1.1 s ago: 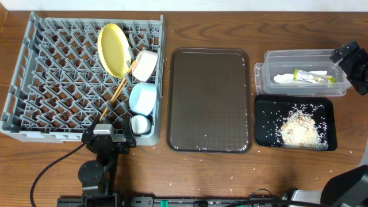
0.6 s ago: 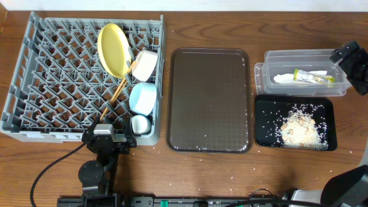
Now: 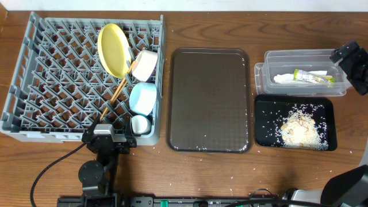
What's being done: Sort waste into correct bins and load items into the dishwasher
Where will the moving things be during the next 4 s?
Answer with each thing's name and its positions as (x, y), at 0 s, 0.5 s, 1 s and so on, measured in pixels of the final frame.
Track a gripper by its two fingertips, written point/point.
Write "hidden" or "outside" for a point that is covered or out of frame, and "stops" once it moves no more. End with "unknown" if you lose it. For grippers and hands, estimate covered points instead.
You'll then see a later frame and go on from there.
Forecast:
robot's right gripper: (335, 51)/(354, 75) (281, 96)/(305, 111) (280, 111)/(309, 123) (276, 113)/(304, 120) stops

